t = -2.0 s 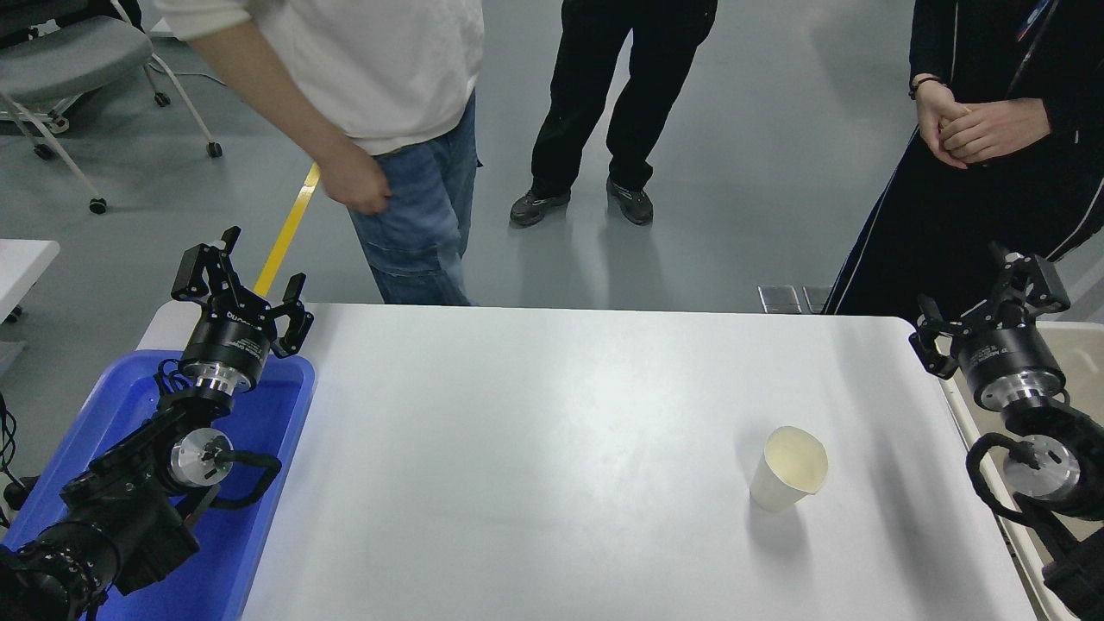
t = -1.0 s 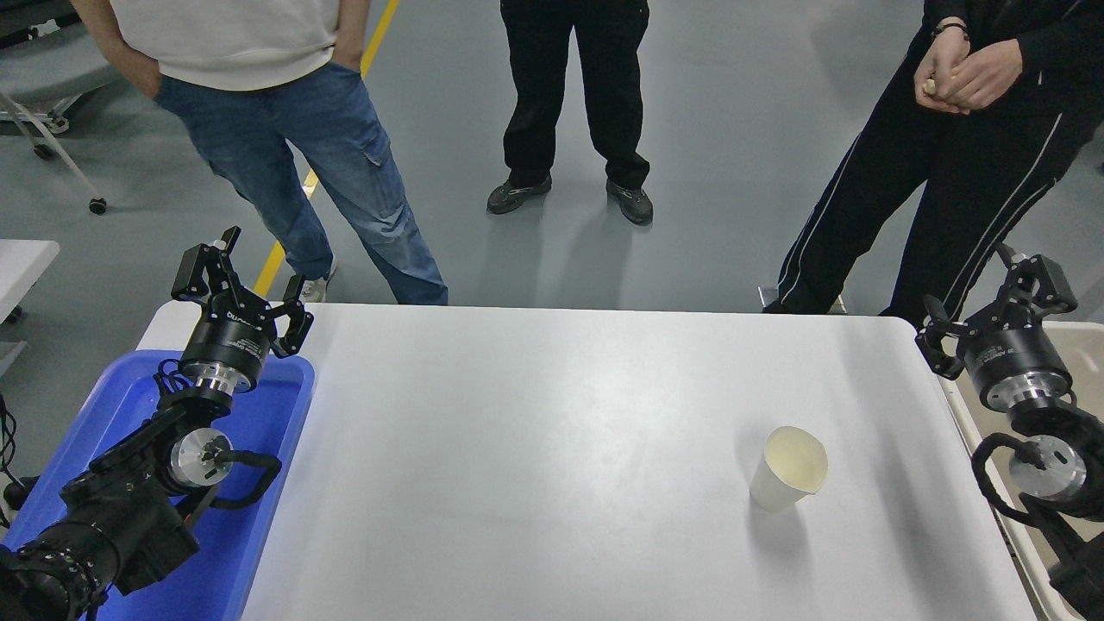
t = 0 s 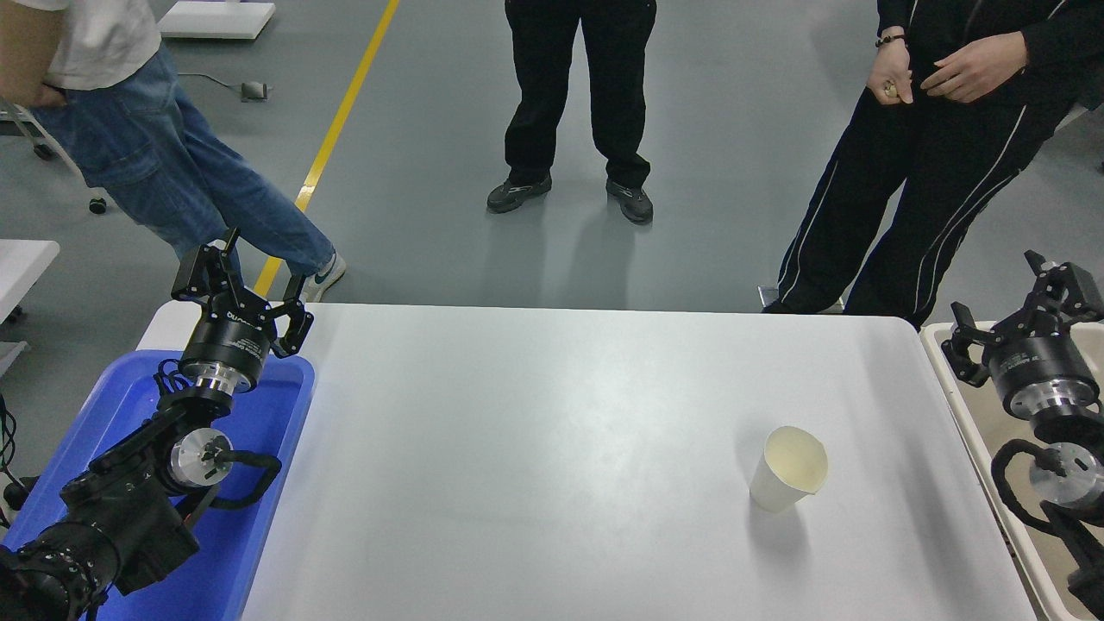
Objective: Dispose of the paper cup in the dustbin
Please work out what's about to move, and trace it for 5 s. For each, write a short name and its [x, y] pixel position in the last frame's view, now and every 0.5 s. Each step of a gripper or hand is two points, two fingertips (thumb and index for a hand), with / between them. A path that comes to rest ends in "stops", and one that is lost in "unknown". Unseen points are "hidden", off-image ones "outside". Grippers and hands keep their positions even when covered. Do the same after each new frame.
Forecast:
white paper cup: [788, 467] [788, 467] [788, 467] [788, 467] [788, 467] [788, 467] [788, 467] [788, 467] [787, 466] [795, 437] [818, 363]
left hand of person in jeans: [66, 95]/[53, 107] [25, 103]/[14, 114] [25, 66]/[15, 80] [28, 40]/[17, 55] [45, 38]/[33, 55] [65, 41]/[48, 60] stops
left hand of person in tracksuit: [907, 97]/[895, 102] [909, 107]/[900, 114] [910, 101]/[894, 105] [871, 88]/[861, 93] [868, 100]/[857, 105] stops
right hand of person in tracksuit: [937, 64]/[921, 86] [944, 86]/[928, 112] [976, 155]/[972, 172] [1028, 179]/[1025, 188] [1016, 183]/[1013, 193] [1007, 181]/[1004, 191] stops
robot's right gripper: [1038, 249]/[967, 295] [1066, 234]/[1001, 288] [1034, 167]/[1026, 231] [904, 264]/[962, 278] [807, 356]/[862, 344] [783, 429]/[834, 410] [788, 458]/[839, 441] [795, 467]/[795, 467] [790, 466]/[790, 466] [788, 461]/[788, 461] [814, 378]/[814, 378]

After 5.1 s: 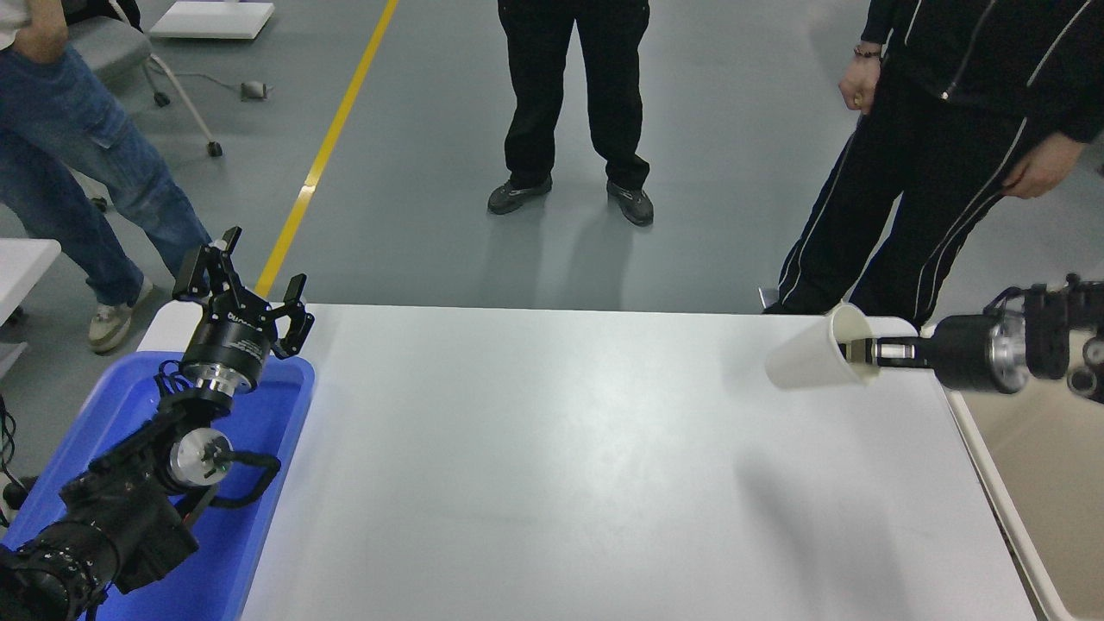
white paper cup: [823, 348] [876, 261] [960, 234] [1099, 271] hidden hidden hidden [1032, 543] hidden hidden hidden
left hand of person in tracksuit: [868, 107]/[857, 110] [868, 107]/[857, 110] [868, 107]/[857, 110] [868, 107]/[857, 110] [868, 107]/[857, 110] [866, 107]/[856, 110] [866, 109]/[856, 112] [866, 109]/[856, 112] [864, 109]/[854, 112] [852, 114]/[842, 116] [835, 112]/[825, 114]
right hand of person in tracksuit: [1006, 181]/[1004, 191] [1006, 181]/[1004, 191] [1005, 181]/[1004, 191] [1004, 181]/[1002, 191] [1006, 181]/[1004, 191] [1004, 181]/[1002, 191] [1002, 181]/[1000, 191] [1002, 181]/[1000, 191] [1002, 181]/[1000, 191] [999, 181]/[997, 191] [982, 183]/[982, 191]
robot's right gripper: [824, 353]/[824, 353] [879, 252]/[879, 252] [977, 232]/[977, 232] outside outside outside outside outside outside outside/[1083, 260] outside/[1035, 158]

